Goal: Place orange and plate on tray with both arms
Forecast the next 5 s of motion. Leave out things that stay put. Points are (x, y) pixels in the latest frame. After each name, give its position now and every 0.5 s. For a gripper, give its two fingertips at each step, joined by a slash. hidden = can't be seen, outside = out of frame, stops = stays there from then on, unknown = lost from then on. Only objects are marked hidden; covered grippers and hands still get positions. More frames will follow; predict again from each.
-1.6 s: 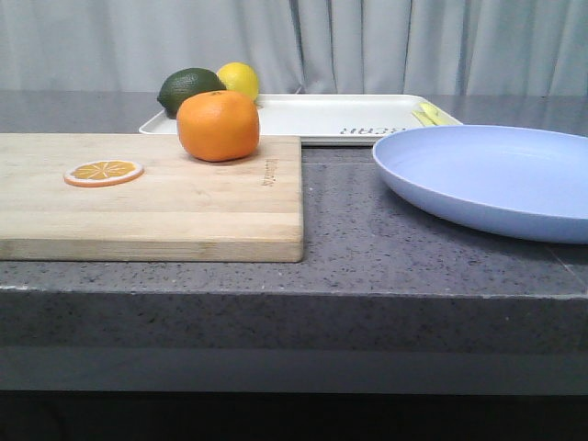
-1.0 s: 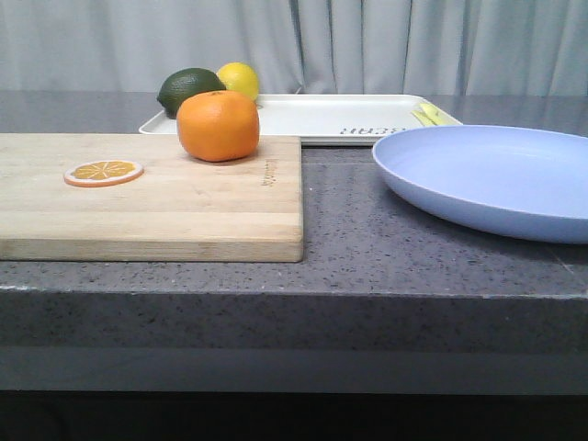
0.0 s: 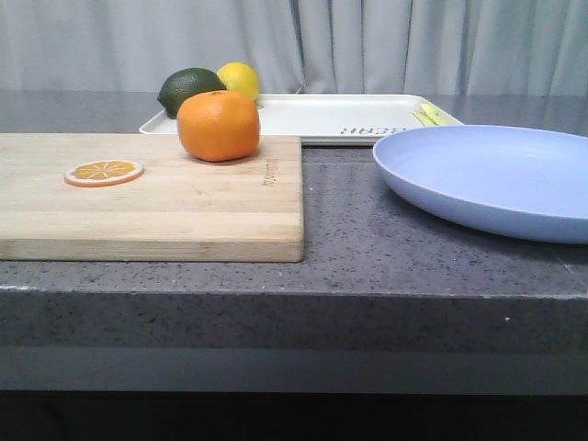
whole orange: (218, 126) (218, 126) (218, 126) (218, 126) (218, 126) (218, 126) (219, 126) (227, 124) (372, 76) (478, 126) (507, 150)
left gripper: outside outside outside outside (125, 28)/(220, 44) (165, 86)/(251, 108) (180, 112)/(263, 136) (191, 126)/(274, 151) (336, 84)/(427, 102) (436, 130)/(532, 155) (462, 118)/(572, 140)

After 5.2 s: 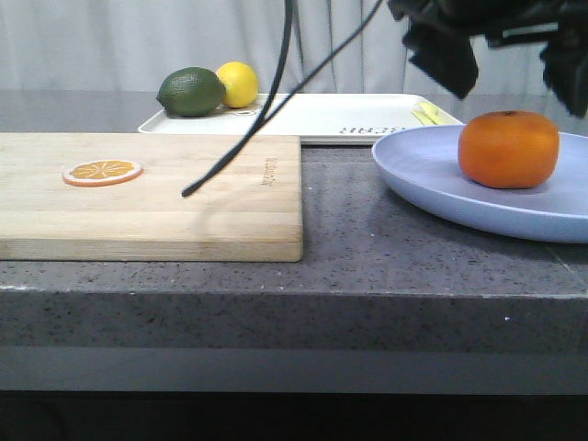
whole orange: (509, 150) (509, 150) (509, 150) (509, 150) (509, 150) (509, 150) (509, 150) (509, 150) (514, 150) (509, 128) (450, 66)
light blue plate: (518, 183) (518, 183) (518, 183) (518, 183) (518, 183) (518, 183) (518, 183) (518, 183) (522, 183) (514, 159) (450, 91)

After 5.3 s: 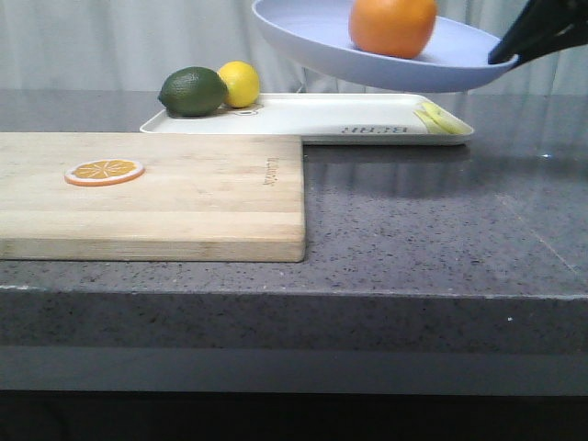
whole orange: (392, 23) (342, 41) (331, 72) (330, 82) (329, 84) (325, 91) stops
light blue plate: (384, 43) (334, 58) (324, 88) (324, 97) (324, 100) (322, 108) stops
right gripper: (489, 62)/(507, 70) (418, 67)/(428, 75) (403, 92)/(411, 98) (401, 99)/(410, 105) (400, 98)/(410, 105) (399, 83)/(415, 92) (402, 50)/(428, 58) outside outside outside outside

